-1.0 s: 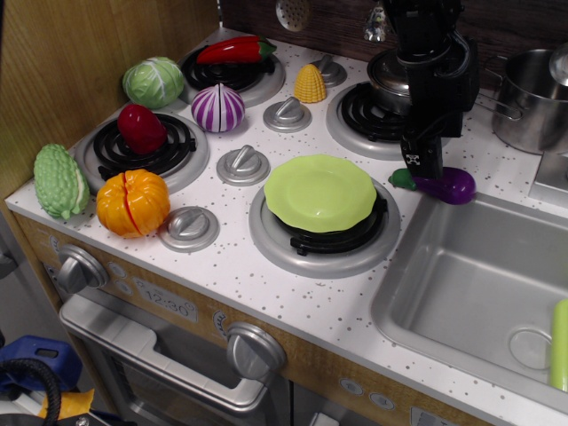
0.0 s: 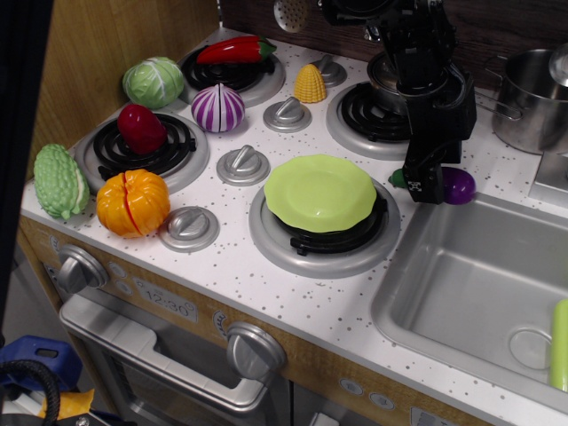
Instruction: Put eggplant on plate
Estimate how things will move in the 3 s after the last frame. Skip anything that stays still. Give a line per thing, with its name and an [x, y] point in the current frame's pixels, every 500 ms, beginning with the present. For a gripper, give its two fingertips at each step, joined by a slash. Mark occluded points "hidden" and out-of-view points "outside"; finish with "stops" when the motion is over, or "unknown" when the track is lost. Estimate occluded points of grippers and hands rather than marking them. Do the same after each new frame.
purple toy eggplant: [438, 184] [438, 184] [436, 183] [431, 175] [419, 141] [385, 146] [325, 150]
black robot gripper: [428, 201]/[448, 162] [445, 213]/[461, 172] [449, 222]/[465, 180] [447, 214]/[461, 175] [438, 185]/[453, 148] [402, 194]/[417, 156] [338, 198]/[354, 160]

